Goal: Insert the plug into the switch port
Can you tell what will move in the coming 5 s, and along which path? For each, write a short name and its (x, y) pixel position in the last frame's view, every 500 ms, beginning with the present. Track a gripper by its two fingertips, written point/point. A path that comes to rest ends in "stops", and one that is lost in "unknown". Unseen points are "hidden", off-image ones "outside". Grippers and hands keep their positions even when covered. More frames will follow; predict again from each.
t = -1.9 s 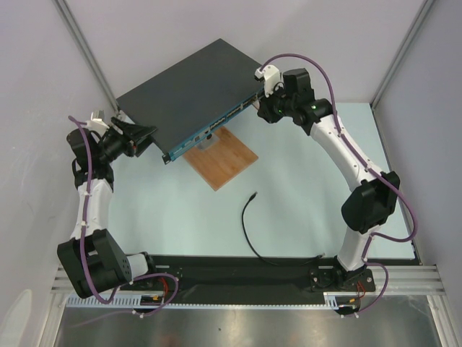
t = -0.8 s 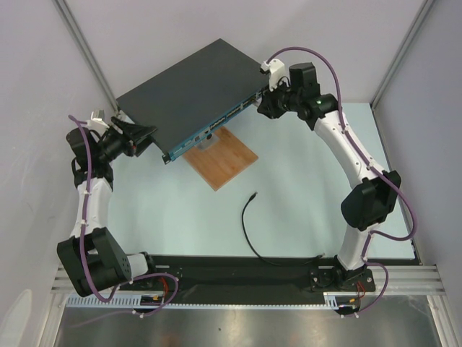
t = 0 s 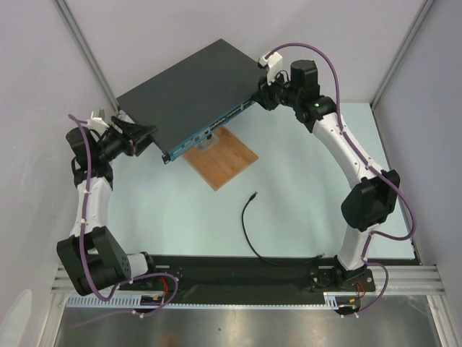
small silver transceiver plug: (256, 100) (266, 110) (258, 123) (249, 138) (247, 143) (247, 148) (248, 160) (251, 167) (252, 168) (252, 167) (258, 143)
robot's left gripper: (155, 136)/(156, 127) (154, 136)/(155, 126) (122, 110)/(135, 107) (223, 129)/(233, 153) (239, 142)/(243, 155) (242, 148)/(243, 149) (241, 152)/(241, 153) (244, 156)/(244, 157) (248, 158)/(247, 159) (247, 155)/(246, 158) (183, 86)/(210, 110)
robot's right gripper: (252, 97)/(255, 95) (267, 105)/(269, 103) (262, 117)/(264, 115) (254, 131)/(255, 130) (249, 144)/(250, 142) (249, 145)/(250, 144) (256, 159)/(259, 146) (261, 174)/(263, 159) (258, 174)/(260, 162) (257, 170)/(257, 169) (272, 138)/(273, 137)

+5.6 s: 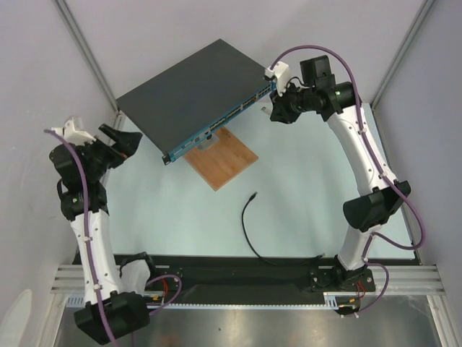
small silver transceiver plug: (266, 111) (266, 110) (264, 110) (258, 109) (258, 107) (258, 105) (258, 105) stops
robot's left gripper: (124, 145)/(140, 133) (143, 149)/(150, 137) (145, 143)/(151, 132) (152, 136)/(155, 128) (153, 135)/(155, 126) (157, 132)/(156, 123) stops
robot's right gripper: (272, 118)/(274, 116) (269, 119)/(270, 118) (272, 116)/(273, 114) (262, 117)/(263, 115) (262, 114)/(263, 112) (264, 112)/(266, 110) (262, 112)/(263, 111) (261, 112)/(262, 111) (260, 111)/(262, 110) (258, 110)/(259, 109) (256, 109)/(257, 108)

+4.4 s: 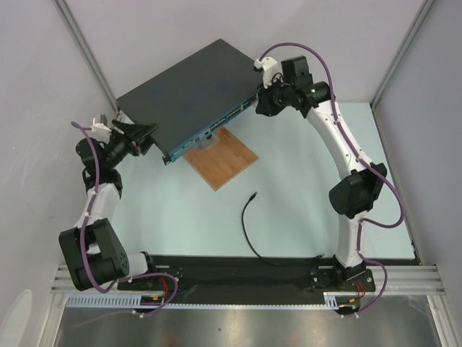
robot's right gripper: (259, 110)/(260, 109) (256, 109)/(258, 108) (255, 108)/(256, 107) (254, 108)/(258, 105) (263, 116)/(270, 110) (261, 109)/(264, 107) (256, 106)/(258, 104) (253, 106)/(255, 105) stops

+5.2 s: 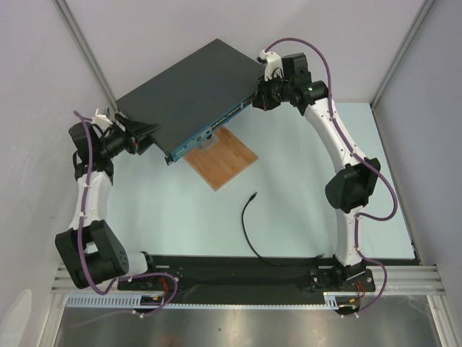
black network cable: (258, 254) (258, 254) (258, 254) (258, 254) (258, 254) (258, 254) (258, 254) (258, 254) (258, 254) (270, 248) (276, 222)
robot's left gripper: (158, 135)/(159, 126) (158, 137)/(160, 126) (158, 137)/(161, 127) (158, 137)/(161, 127) (158, 137)/(160, 127) (157, 137)/(160, 127) (148, 137)/(157, 128) (130, 141)/(147, 136) (126, 148)/(146, 145) (124, 152)/(145, 146) (130, 135)/(149, 136)
robot's right gripper: (251, 105)/(251, 105) (252, 104)/(252, 104) (252, 105)/(252, 104) (252, 105)/(252, 104) (252, 104)/(252, 104) (252, 106)/(253, 105) (261, 128)/(271, 119) (252, 201)/(260, 193) (245, 215)/(256, 210) (238, 206)/(243, 206) (258, 186)/(258, 186)

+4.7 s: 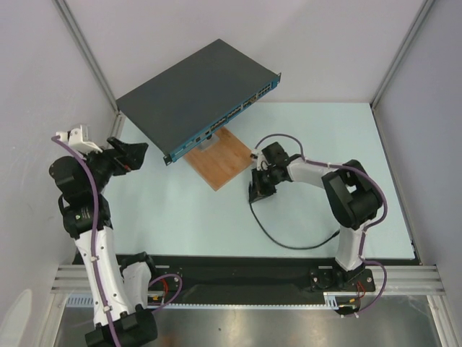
black network cable: (280, 241) (272, 204) (270, 196) (269, 203) (272, 195) (276, 181) (280, 178) (281, 177) (282, 174) (283, 174) (284, 179)
robot's left gripper: (124, 148)/(145, 143) (162, 126)/(177, 138) (222, 141)/(230, 156) (229, 149)/(235, 164) (226, 146)/(234, 163) (223, 137)/(235, 148) (230, 137)/(242, 145) (237, 134)/(243, 139) (238, 132)/(243, 135) (239, 132)/(246, 136) (239, 127)/(239, 127)
robot's right gripper: (251, 201)/(251, 201) (253, 168)/(253, 168) (250, 191)/(250, 191) (247, 193)/(247, 193) (246, 182)/(246, 182) (249, 166)/(249, 166) (249, 162)/(249, 162) (249, 160)/(249, 160) (249, 155)/(249, 155) (250, 151)/(250, 151) (250, 152)/(257, 141)

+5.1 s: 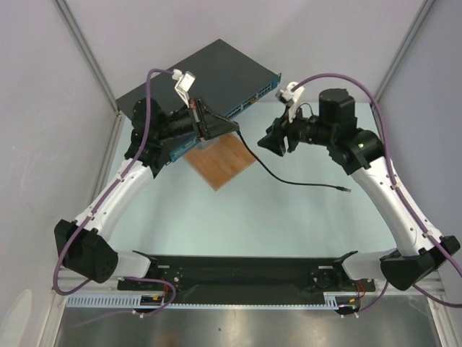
black network cable: (284, 181) (301, 184) (297, 190) (295, 189) (294, 192) (294, 194) (288, 199) (282, 204) (273, 200) (272, 196) (270, 187)
robot's left gripper: (238, 125)/(238, 125) (236, 121)/(236, 121) (236, 120)/(236, 120) (237, 119)/(236, 121) (194, 93)/(200, 97) (135, 121)/(149, 118) (148, 150)/(161, 146) (168, 142)/(179, 147) (205, 150)/(212, 154) (216, 152)/(216, 153) (219, 147)/(219, 147)
robot's right gripper: (258, 143)/(265, 132) (247, 139)/(250, 130) (238, 137)/(240, 129) (236, 131)/(236, 131) (243, 135)/(243, 135) (243, 146)/(243, 146) (234, 154)/(234, 154) (222, 164)/(222, 164) (215, 163)/(215, 163) (220, 161)/(220, 158) (239, 154)/(242, 143)

